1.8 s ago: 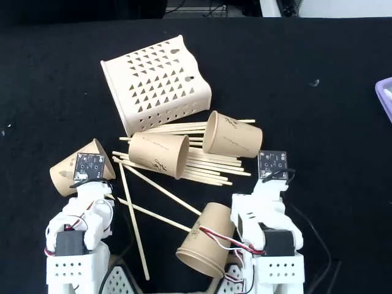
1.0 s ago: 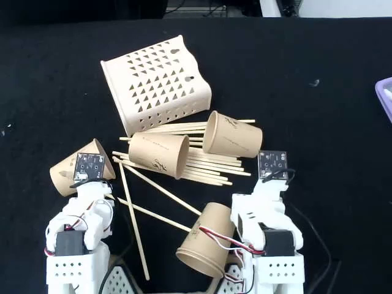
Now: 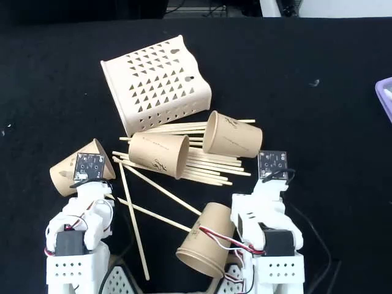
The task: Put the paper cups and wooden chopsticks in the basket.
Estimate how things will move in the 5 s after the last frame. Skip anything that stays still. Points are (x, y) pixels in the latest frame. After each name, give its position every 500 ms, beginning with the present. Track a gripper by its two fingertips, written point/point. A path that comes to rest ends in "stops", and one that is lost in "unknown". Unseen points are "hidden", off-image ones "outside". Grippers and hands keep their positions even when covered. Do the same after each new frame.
beige perforated basket: (157, 86) (157, 86) (157, 86) (157, 86) (157, 86) (157, 86) (157, 86) (151, 83) (137, 75) (128, 70) (127, 69)
brown paper cup: (83, 168) (83, 168) (83, 168) (82, 167) (80, 163) (77, 158) (75, 154) stops
left gripper: (92, 187)/(99, 187) (92, 187)/(99, 187) (92, 187)/(99, 187) (89, 183)/(99, 182) (76, 161)/(97, 157) (63, 140)/(95, 133) (60, 116)/(102, 109) (84, 97)/(122, 97) (87, 96)/(115, 94) (91, 100)/(111, 96) (94, 107)/(113, 102)
right gripper: (257, 190)/(265, 190) (256, 189)/(264, 189) (255, 188)/(263, 188) (254, 181)/(263, 181) (249, 151)/(265, 153) (244, 121)/(268, 124) (240, 102)/(267, 105) (240, 119)/(261, 117) (242, 119)/(263, 117) (244, 119)/(265, 118) (236, 119)/(256, 117)

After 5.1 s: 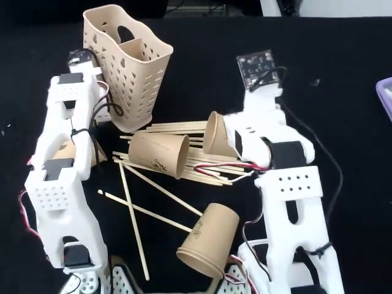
beige perforated basket: (126, 69) (106, 76) (106, 76) (106, 76) (116, 74) (132, 76) (150, 83) (169, 93) (175, 94) (177, 93) (177, 91)
brown paper cup: (232, 135) (232, 129) (232, 129) (233, 131) (233, 131) (233, 133) (234, 138) (237, 144) (238, 146) stops
brown paper cup: (159, 155) (159, 155) (159, 155) (159, 155) (159, 155) (159, 155) (157, 170) (154, 194) (154, 199) stops
pile of wooden chopsticks: (183, 153) (183, 153) (183, 153) (183, 153) (183, 153) (183, 153) (183, 156) (182, 161) stops
wooden chopstick: (203, 123) (203, 123) (203, 123) (203, 123) (203, 123) (204, 125) (218, 126) (241, 126) (246, 125) (248, 123) (249, 123)
left gripper: (94, 107)/(113, 102) (46, 89)/(69, 86) (21, 24)/(54, 15) (59, 43)/(81, 33) (74, 46)/(86, 40) (88, 48)/(97, 45) (105, 58)/(114, 55) (122, 71)/(132, 69) (126, 74)/(138, 72) (126, 74)/(141, 73) (120, 70)/(138, 68)
right gripper: (232, 119)/(252, 116) (212, 76)/(242, 86) (200, 101)/(228, 104) (212, 112)/(232, 114) (215, 113)/(234, 115) (230, 103)/(252, 108) (227, 95)/(252, 102) (208, 91)/(233, 99) (210, 83)/(233, 88) (217, 74)/(237, 76) (222, 64)/(241, 64)

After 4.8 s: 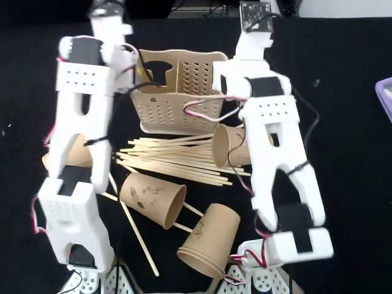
brown paper cup: (241, 146) (241, 145) (241, 145) (241, 145) (241, 145) (242, 144) (243, 142) (244, 141) (240, 156) (223, 119) (206, 81)
left gripper: (126, 75)/(142, 73) (112, 64)/(133, 59) (94, 58)/(119, 51) (56, 71)/(86, 66) (41, 109)/(74, 104) (53, 154)/(84, 149) (54, 156)/(82, 150) (60, 159)/(88, 154) stops
right gripper: (222, 69)/(240, 69) (222, 58)/(242, 58) (223, 51)/(246, 51) (231, 61)/(255, 59) (235, 92)/(258, 88) (228, 130)/(248, 125) (216, 135)/(234, 130) (225, 136)/(233, 132) (242, 136)/(248, 134) (233, 105)/(239, 102) (225, 74)/(231, 71)

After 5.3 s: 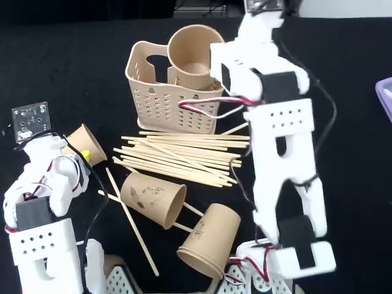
brown paper cup: (196, 59) (198, 68) (199, 75) stops
stack of brown paper cups: (209, 241) (209, 241) (209, 241) (209, 241) (209, 241) (209, 241) (209, 241) (209, 241) (209, 241) (206, 248) (204, 255)
left gripper: (61, 160)/(89, 155) (61, 160)/(89, 155) (61, 160)/(89, 155) (61, 160)/(89, 155) (55, 161)/(82, 155) (54, 161)/(80, 156) stops
right gripper: (219, 55)/(225, 53) (223, 82)/(235, 76) (224, 126)/(241, 116) (206, 194)/(219, 182) (193, 222)/(202, 209) (195, 211)/(205, 198) (197, 211)/(211, 202) (214, 214)/(228, 205) (219, 222)/(234, 216) (224, 213)/(239, 209) (228, 205)/(244, 202)

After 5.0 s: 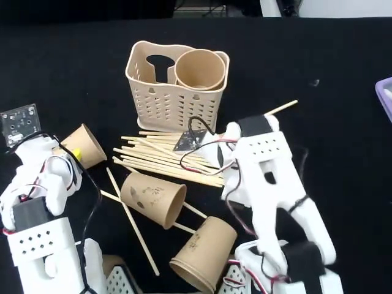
brown paper cup: (75, 154) (75, 154) (75, 154) (75, 154) (75, 154) (57, 194) (54, 203) (67, 203) (67, 192) (66, 185) (67, 183)
left gripper: (54, 159)/(80, 153) (44, 148)/(72, 141) (52, 126)/(88, 118) (64, 132)/(99, 127) (67, 136)/(100, 132) (66, 143)/(80, 139) (15, 147)/(47, 138) (20, 201)/(53, 199) (36, 201)/(65, 200) (39, 181)/(69, 176) (34, 156)/(69, 145)
right gripper: (228, 205)/(244, 202) (209, 224)/(219, 208) (243, 181)/(257, 175) stops

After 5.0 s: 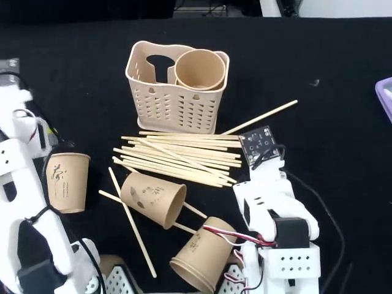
brown paper cup: (67, 183) (67, 183) (67, 183) (67, 182) (67, 174) (67, 167) (67, 118) (151, 41) (197, 56) (200, 64) (200, 71)
left gripper: (34, 156)/(69, 145) (29, 154)/(64, 141) (23, 151)/(60, 137) (34, 172)/(67, 152) (38, 163)/(59, 150) (41, 155)/(52, 148) (44, 110)/(50, 105) (124, 46)/(132, 40) (171, 59)/(178, 54) (170, 67)/(197, 61) (132, 61)/(163, 53)
right gripper: (242, 183)/(257, 176) (242, 183)/(257, 176) (242, 183)/(257, 176) (242, 183)/(257, 176) (242, 183)/(257, 176) (242, 183)/(257, 176) (247, 177)/(263, 174) (274, 163)/(291, 168) (277, 161)/(294, 168) stops

